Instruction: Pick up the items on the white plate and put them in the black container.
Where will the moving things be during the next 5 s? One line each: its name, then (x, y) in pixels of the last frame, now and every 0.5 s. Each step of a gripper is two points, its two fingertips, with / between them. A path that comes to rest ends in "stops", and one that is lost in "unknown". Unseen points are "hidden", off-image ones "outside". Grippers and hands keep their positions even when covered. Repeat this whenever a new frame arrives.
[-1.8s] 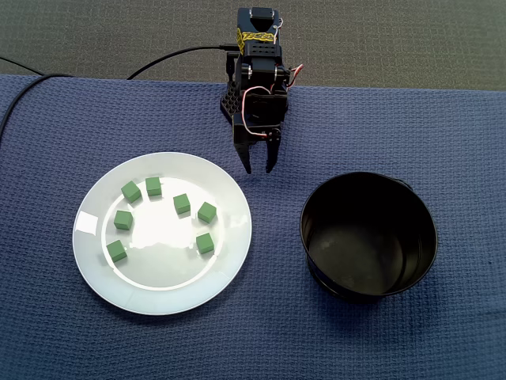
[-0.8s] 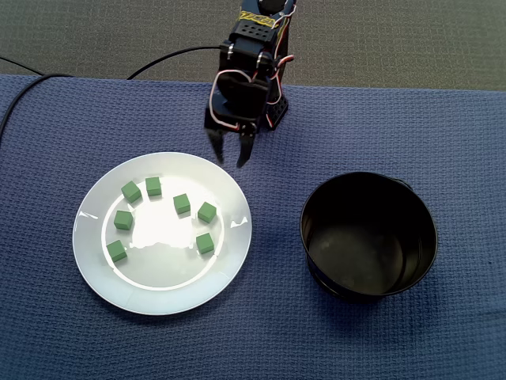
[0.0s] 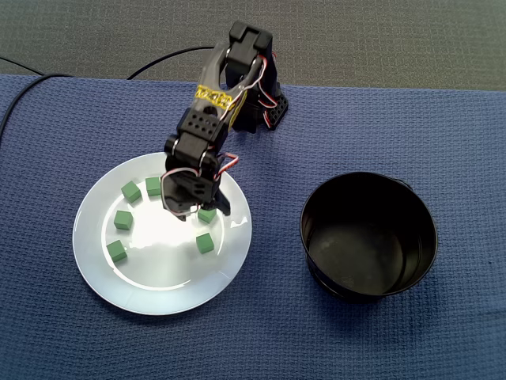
green cube: (205, 243) (205, 243) (205, 243) (189, 248) (209, 240) (361, 205) (350, 247) (363, 249) stops
gripper: (184, 223)/(212, 225) (186, 239)/(214, 240) (187, 250)/(209, 251) (189, 247)/(192, 247) (166, 243)/(169, 245) (347, 208)/(351, 207) (342, 247)/(344, 248) (321, 221)/(350, 227) (212, 188)/(249, 201) (200, 194)/(228, 186) (189, 215)/(214, 203)

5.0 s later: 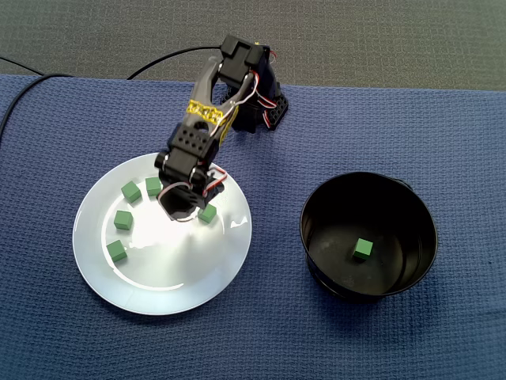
green cube: (207, 212) hidden hidden hidden (174, 245) (273, 223) (353, 224) (374, 249) (383, 264) stops
gripper: (189, 215)/(214, 203) (191, 223)/(215, 210) (199, 220)/(215, 212) (199, 221)/(201, 220) (183, 232)/(186, 232) (253, 226)/(256, 226) (364, 234)/(367, 234) (342, 238)/(369, 245) (194, 189)/(199, 208) (178, 176)/(180, 201) (178, 187)/(182, 209)

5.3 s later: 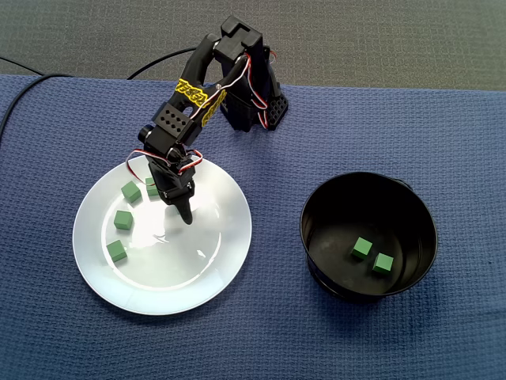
green cube: hidden (180, 201) (148, 192) (204, 205) (334, 235) (358, 267) (357, 286) stops
gripper: (177, 192)/(181, 213) (179, 192)/(180, 199) (164, 196)/(165, 198) (239, 179)/(241, 179) (356, 229)/(359, 229) (315, 202)/(347, 210) (153, 141)/(142, 165) (159, 157)/(148, 190) (155, 171)/(153, 198) (152, 175)/(151, 196) (155, 177)/(155, 179)

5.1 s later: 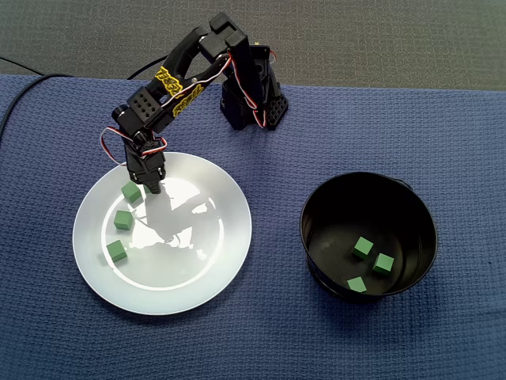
green cube: (151, 184) (243, 175) (335, 166) (334, 211) (332, 255) (331, 273) stops
green cube: (131, 192) (126, 196) (122, 201) (122, 201) (122, 201) (122, 201) (122, 201) (122, 201) (116, 200) (106, 199) (210, 163)
gripper: (155, 177)/(155, 179) (110, 168)/(110, 170) (329, 173)/(332, 173) (353, 234)/(355, 235) (281, 181)/(321, 189) (137, 152)/(172, 166) (102, 184)/(129, 201) (105, 194)/(128, 209) (105, 198)/(118, 206) (101, 197)/(103, 198) (168, 152)/(170, 153)

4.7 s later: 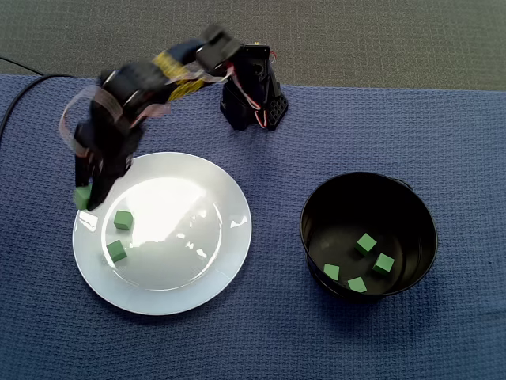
green cube: (84, 197) (295, 140) (359, 234) (353, 251) (350, 258) stops
green cube: (123, 220) (123, 220) (123, 220) (123, 220) (123, 220) (123, 220) (123, 220) (123, 220) (123, 220) hidden (98, 167)
gripper: (80, 195)/(81, 198) (278, 149)/(280, 149) (353, 233)/(355, 234) (347, 219)/(386, 242) (177, 123)/(191, 137) (122, 171)/(103, 199) (135, 199)/(123, 226) (134, 201)/(127, 222) (132, 204)/(126, 223) (128, 204)/(127, 206) (112, 191)/(110, 193)

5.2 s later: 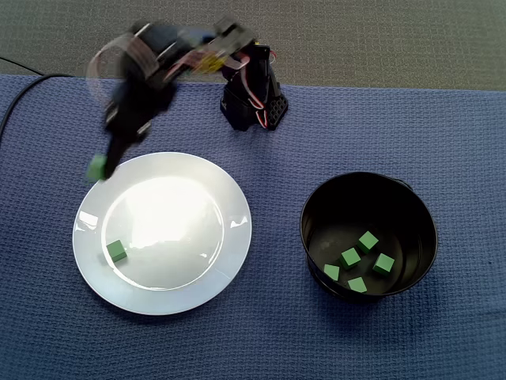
green cube: (98, 167) (351, 210) (340, 221) (334, 227) stops
green cube: (116, 251) (116, 251) (116, 251) (116, 251) (116, 251) (116, 251) (115, 248) (113, 246) (111, 243) (211, 176) (270, 136)
gripper: (109, 164)/(108, 166) (335, 201)/(337, 201) (357, 228)/(360, 229) (281, 205)/(307, 218) (103, 224)/(107, 246) (92, 234)/(100, 256) (101, 238)/(110, 259) (104, 241)/(111, 257) (107, 235)/(108, 237) (78, 167)/(78, 168) (342, 167)/(345, 166)

